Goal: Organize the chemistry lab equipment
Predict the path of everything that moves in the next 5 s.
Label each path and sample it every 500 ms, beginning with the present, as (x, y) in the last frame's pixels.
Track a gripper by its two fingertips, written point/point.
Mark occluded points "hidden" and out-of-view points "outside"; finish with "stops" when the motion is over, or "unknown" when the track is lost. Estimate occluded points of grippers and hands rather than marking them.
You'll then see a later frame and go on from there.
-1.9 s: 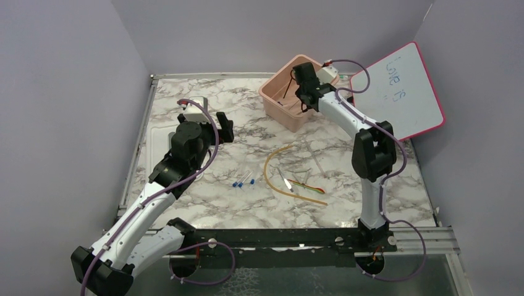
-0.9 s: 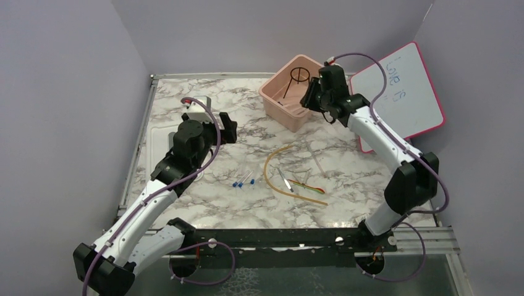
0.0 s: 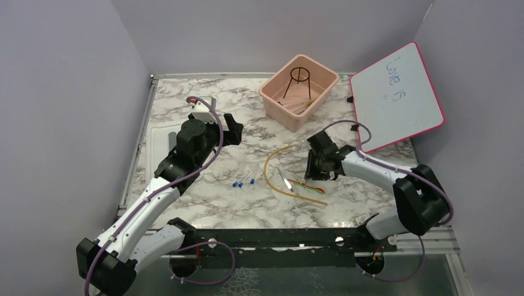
wire clay triangle: (301, 175) (301, 175) (309, 161) (300, 109) (292, 93) (283, 101) stops
robot's right gripper: (306, 176)/(312, 178) (304, 174)/(305, 174) (305, 153)/(306, 153) (298, 96)/(299, 96) (290, 82)/(290, 82) (284, 96)/(285, 96) (280, 100)/(283, 100) (275, 99)/(282, 98) (298, 121)/(307, 120) (288, 175)/(297, 173) (281, 177)/(287, 175)

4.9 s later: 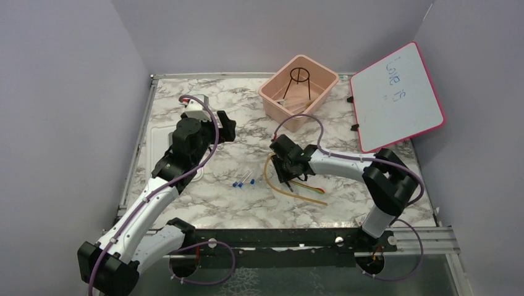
metal tweezers: (285, 180) (281, 162) (277, 144) (301, 100) (299, 98) (299, 106) (301, 108) stops
clear plastic pipette: (315, 159) (315, 159) (315, 159) (315, 159) (315, 159) (315, 159) (315, 159) (315, 159) (315, 159) (315, 157) (315, 147)
robot's right gripper: (280, 178)/(288, 175) (281, 174)/(282, 173) (275, 145)/(276, 144) (307, 82)/(307, 83) (304, 87)/(304, 87) (306, 97)/(307, 97) (306, 91)/(311, 95) (314, 97)/(324, 100) (318, 154)/(328, 155) (312, 160)/(326, 161) (313, 156)/(318, 156)

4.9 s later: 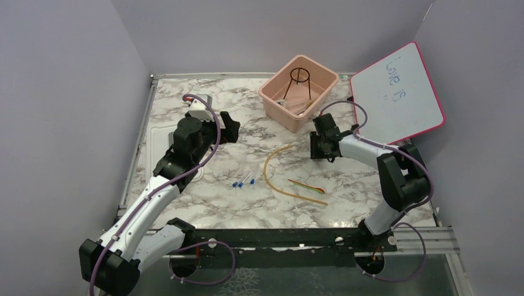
clear plastic pipette: (315, 151) (314, 130) (312, 109) (310, 88) (302, 95) (300, 102) stops
robot's left gripper: (216, 122)/(238, 122) (216, 122)/(239, 122) (218, 122)/(240, 123) (217, 121)/(239, 122) (216, 121)/(239, 122) (216, 121)/(239, 122) (217, 121)/(239, 122) (219, 121)/(241, 123) (232, 126)/(252, 130) (254, 147)/(267, 148) (250, 142)/(264, 142)
robot's right gripper: (312, 156)/(320, 156) (314, 154)/(314, 154) (324, 135)/(324, 135) (307, 96)/(307, 96) (309, 86)/(309, 86) (303, 92)/(303, 92) (302, 96)/(307, 100) (303, 90)/(310, 95) (309, 143)/(320, 143) (306, 175)/(316, 174) (302, 186)/(312, 184)

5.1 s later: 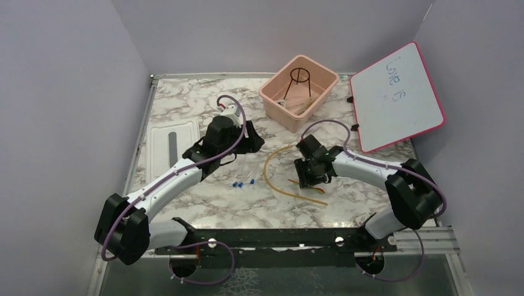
multicoloured spatula spoon: (307, 186) (306, 185) (304, 156) (300, 116) (300, 94) (304, 97) (304, 103) (306, 107) stops
robot's left gripper: (249, 141)/(264, 140) (245, 136)/(260, 136) (240, 134)/(255, 134) (222, 124)/(241, 125) (216, 123)/(236, 126) (218, 125)/(239, 127) (218, 126)/(239, 128) (218, 126)/(239, 128) (212, 126)/(234, 127) (198, 127)/(221, 125) (197, 127)/(220, 125)
robot's right gripper: (301, 186)/(311, 184) (305, 180)/(306, 180) (303, 161)/(303, 161) (298, 103)/(298, 103) (312, 84)/(312, 84) (303, 90)/(303, 90) (303, 97)/(306, 100) (303, 90)/(309, 93) (290, 130)/(302, 130) (273, 175)/(284, 172) (266, 183)/(272, 180)

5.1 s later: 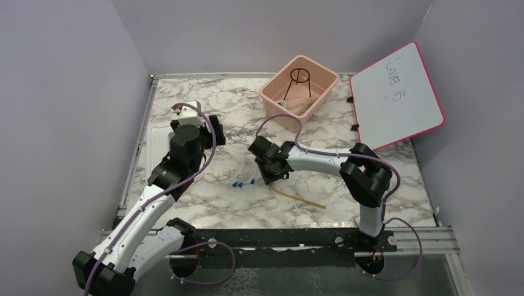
yellow rubber tubing: (286, 181) (286, 181) (279, 134) (284, 83) (296, 86) (292, 97) stops
robot's right gripper: (267, 182)/(271, 181) (268, 179)/(268, 179) (258, 124)/(258, 124) (278, 49)/(278, 49) (286, 60)/(286, 60) (286, 94)/(286, 94) (283, 88)/(284, 89) (280, 88)/(287, 89) (275, 114)/(283, 114) (263, 164)/(270, 163) (249, 178)/(256, 177)

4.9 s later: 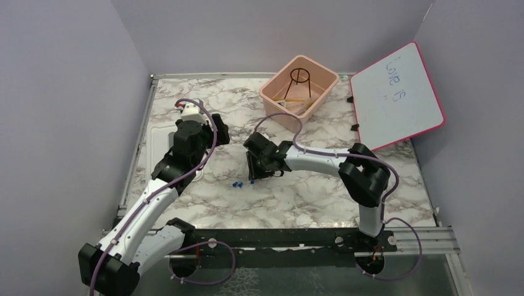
blue-capped test tube: (255, 175) (257, 174) (267, 176) hidden hidden hidden (277, 173) (273, 169) (272, 167) (275, 154) (279, 132)
robot's left gripper: (204, 129)/(226, 126) (203, 128)/(226, 125) (204, 133)/(227, 128) (201, 154)/(222, 145) (217, 162)/(234, 155) (244, 149)/(257, 145) (245, 137)/(262, 133) (263, 154)/(273, 151) (269, 160)/(271, 160) (270, 150)/(271, 149) (272, 121)/(272, 119)
robot's right gripper: (250, 178)/(257, 177) (252, 177)/(258, 176) (268, 176)/(270, 176) (277, 174)/(280, 174) (281, 169)/(284, 169) (290, 169)/(292, 169) (282, 169)/(284, 168) (273, 170)/(274, 168) (271, 170)/(272, 168) (272, 152)/(284, 148) (290, 120)/(296, 128)

